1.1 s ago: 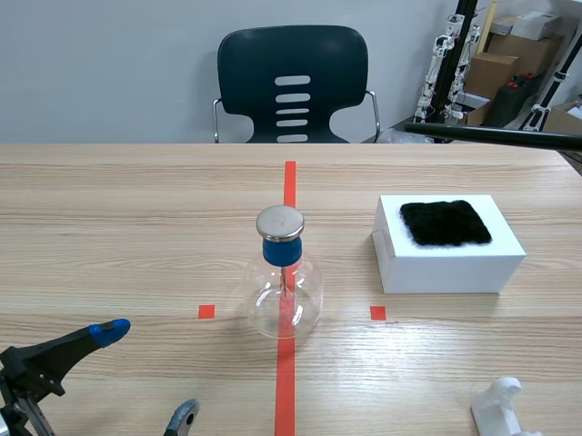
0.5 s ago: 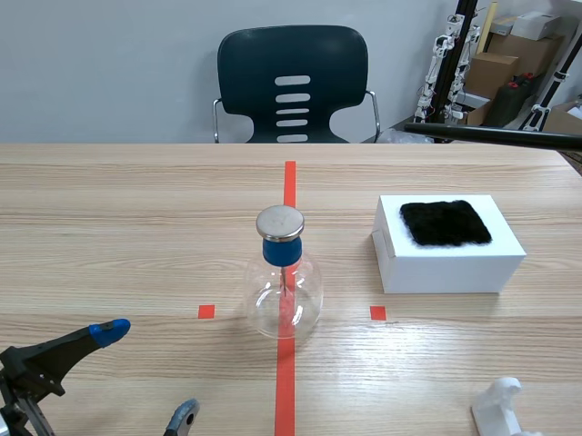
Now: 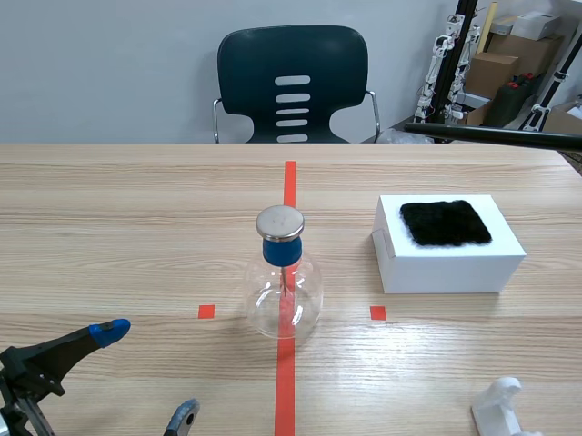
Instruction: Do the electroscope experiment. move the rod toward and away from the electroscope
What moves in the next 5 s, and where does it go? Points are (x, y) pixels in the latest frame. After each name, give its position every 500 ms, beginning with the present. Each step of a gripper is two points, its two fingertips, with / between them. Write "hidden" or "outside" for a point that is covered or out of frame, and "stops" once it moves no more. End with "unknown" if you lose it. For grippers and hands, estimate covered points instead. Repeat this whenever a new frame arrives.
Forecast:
black rod: (511, 137) (513, 117) (473, 64) (420, 112) (398, 147) (396, 157) (395, 156) (395, 152) (442, 113) (476, 93) (478, 96)
right gripper: outside outside outside (533, 64)/(529, 89) (501, 90)/(502, 114) (496, 98)/(497, 122) (496, 98)/(497, 121) (497, 95)/(497, 119) outside outside outside

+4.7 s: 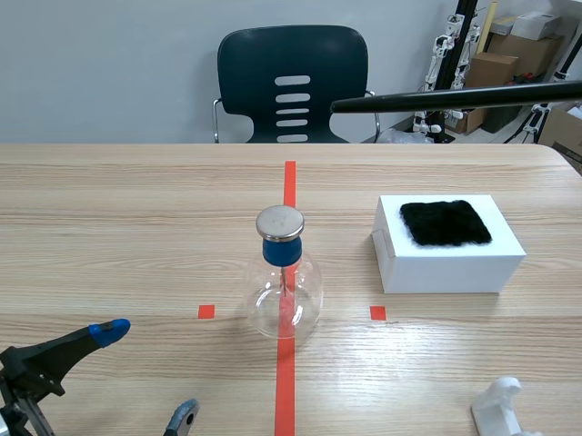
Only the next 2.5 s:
black rod: (478, 97) (478, 95) (478, 92) (478, 90) (479, 87) (481, 83)

